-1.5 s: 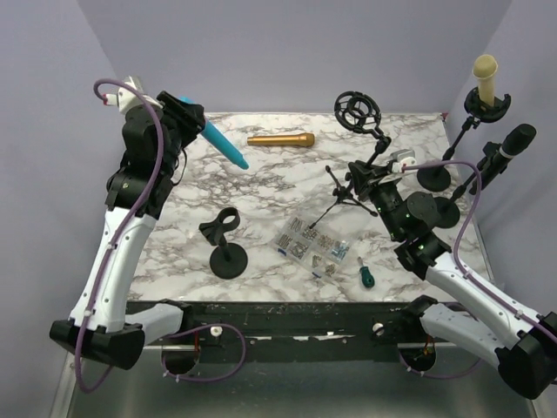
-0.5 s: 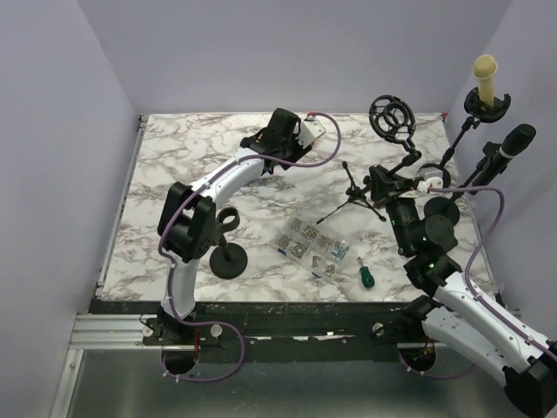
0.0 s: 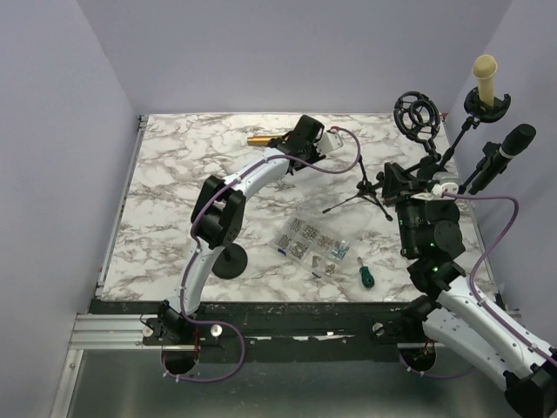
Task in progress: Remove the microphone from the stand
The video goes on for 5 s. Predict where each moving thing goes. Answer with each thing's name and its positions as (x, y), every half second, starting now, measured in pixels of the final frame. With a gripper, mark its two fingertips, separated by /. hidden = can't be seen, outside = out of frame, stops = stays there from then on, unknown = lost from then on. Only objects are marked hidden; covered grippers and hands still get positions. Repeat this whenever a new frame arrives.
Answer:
blue microphone: hidden hidden (278, 155) (277, 148) (276, 140) stops
gold microphone: (282, 140) (282, 140) (282, 140) (282, 137) (281, 128) (280, 124) stops
black tripod stand with ring shock mount: (398, 155) (396, 155) (394, 155) (395, 155) (396, 155) (381, 152) (365, 121) (360, 117) stops
robot's left gripper: (294, 148)/(299, 159) (300, 147)/(305, 158) (298, 143)/(306, 163) (295, 143)/(305, 166) (289, 126)/(303, 152) (261, 134)/(283, 158) (231, 127)/(264, 145) (229, 135)/(262, 151) (231, 135)/(263, 152) (231, 135)/(264, 152) (235, 137)/(268, 153)
robot's right gripper: (388, 161)/(393, 161) (386, 161)/(390, 161) (386, 161)/(390, 161) (387, 161)/(391, 161) (388, 162)/(392, 162) (378, 160)/(382, 160) (363, 122)/(367, 122) (359, 115)/(362, 115) (348, 124)/(376, 125) (349, 134)/(377, 139) (355, 168)/(364, 170)

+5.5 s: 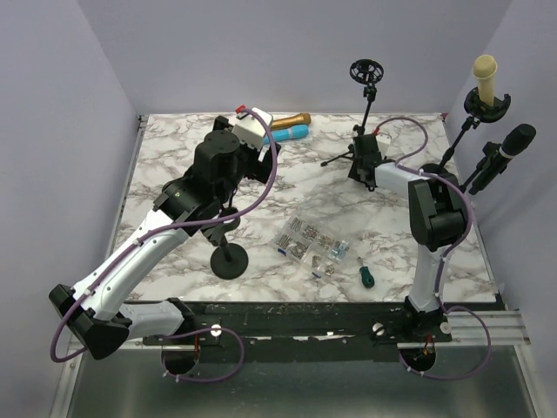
black tripod stand with ring shock mount: (362, 117) (369, 111) (369, 108) (369, 108) (366, 107) (360, 106) (363, 114) (366, 117) (373, 120) stops
robot's left gripper: (236, 137)/(268, 153) (236, 136)/(268, 153) (238, 138)/(270, 154) (239, 139)/(271, 155) (239, 139)/(271, 155) (241, 140)/(273, 156) (245, 141)/(276, 158) stops
robot's right gripper: (358, 175)/(369, 179) (372, 155)/(385, 162) (369, 165)/(385, 174) (341, 152)/(362, 161) (344, 152)/(358, 159) (352, 158)/(352, 158) (358, 166)/(364, 167) (373, 166)/(389, 170) (369, 164)/(390, 172) (366, 133)/(379, 150) (375, 122)/(381, 137)

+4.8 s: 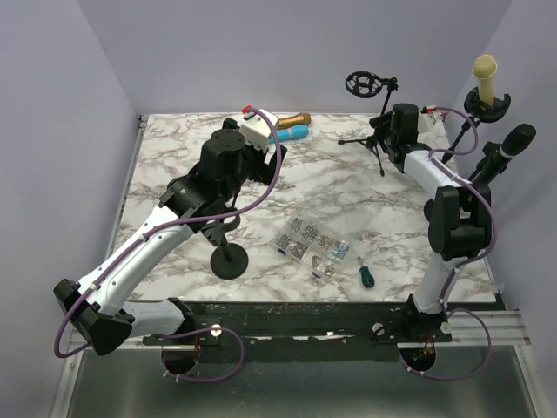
black tripod stand with ring shock mount: (373, 120) (373, 120) (373, 120) (372, 119) (363, 118) (355, 117) stops
robot's right gripper: (374, 121)/(381, 136) (375, 121)/(379, 132) (376, 121)/(379, 130) (376, 124)/(377, 127) (360, 121)/(362, 123) (353, 121)/(361, 130) (357, 118)/(362, 124) (360, 120)/(363, 124) (359, 121)/(365, 123) (359, 122)/(366, 123) (355, 128)/(373, 133)

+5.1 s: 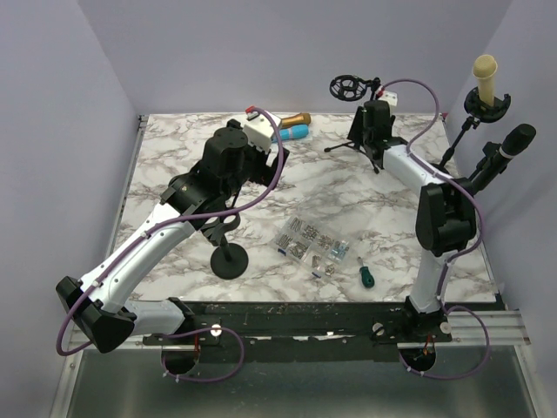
robot's right gripper: (356, 131)/(374, 136) (358, 138)/(370, 150) (360, 120)/(367, 136) (361, 120)/(365, 130) (360, 124)/(364, 136) (361, 124)/(365, 133) (364, 127)/(365, 128) (371, 125)/(374, 126) (366, 122)/(375, 125) (368, 125)/(383, 132) (382, 109)/(399, 118)

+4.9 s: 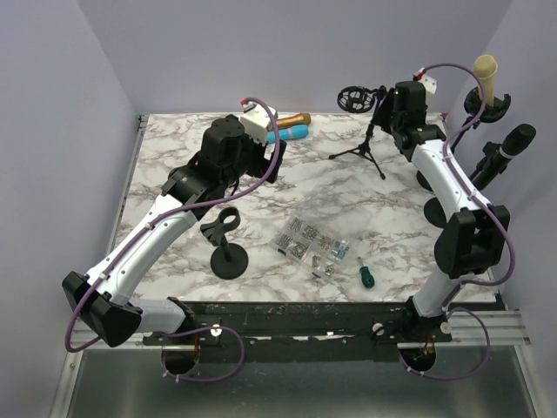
black tripod stand with ring shock mount: (361, 127) (361, 127) (360, 127) (360, 131) (359, 137) (359, 141) stops
robot's left gripper: (250, 142)/(280, 158) (250, 142)/(280, 158) (250, 142)/(280, 158) (250, 142)/(280, 158) (250, 142)/(280, 158) (250, 142)/(281, 158) (252, 143)/(282, 159) (265, 150)/(294, 168) (267, 151)/(297, 171) stops
robot's right gripper: (379, 116)/(397, 125) (392, 64)/(410, 75) (376, 89)/(393, 99) (376, 92)/(392, 102) (371, 117)/(387, 126) (368, 116)/(394, 129) (387, 94)/(417, 108) (449, 119)/(482, 141) (470, 138)/(501, 166) (499, 147)/(524, 178) (490, 137)/(516, 165)

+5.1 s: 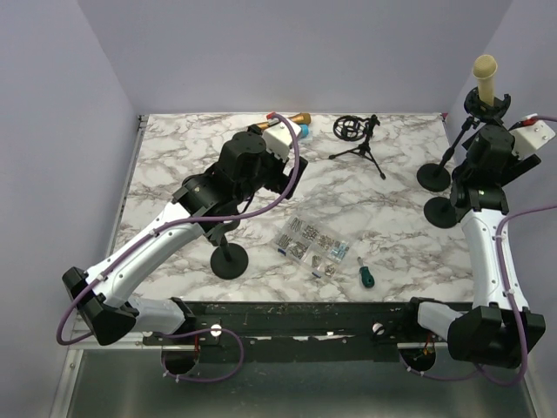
black microphone: hidden (487, 155) (466, 148) (451, 143) (446, 133) (381, 131) (311, 172) (272, 205) (271, 214) (277, 213) (288, 216)
black round-base microphone stand: (463, 189) (453, 185) (426, 179) (412, 177) (404, 174) (339, 182) (292, 232) (269, 261) (266, 262) (267, 261) (271, 264)
robot's left gripper: (270, 152)/(299, 173) (270, 153)/(299, 174) (272, 154)/(300, 175) (290, 164)/(315, 188) (298, 163)/(323, 186) (247, 163)/(274, 181) (221, 197)/(246, 221) (213, 227)/(236, 252) (226, 230)/(247, 255) (243, 221)/(260, 249) (248, 225)/(263, 253)
robot's right gripper: (491, 138)/(513, 162) (483, 145)/(498, 157) (452, 141)/(467, 149) (431, 136)/(446, 140) (433, 125)/(448, 128) (383, 115)/(397, 112) (293, 178)/(299, 167) (252, 223)/(256, 209) (258, 229)/(261, 213) (262, 224)/(267, 209) (266, 219)/(274, 198)

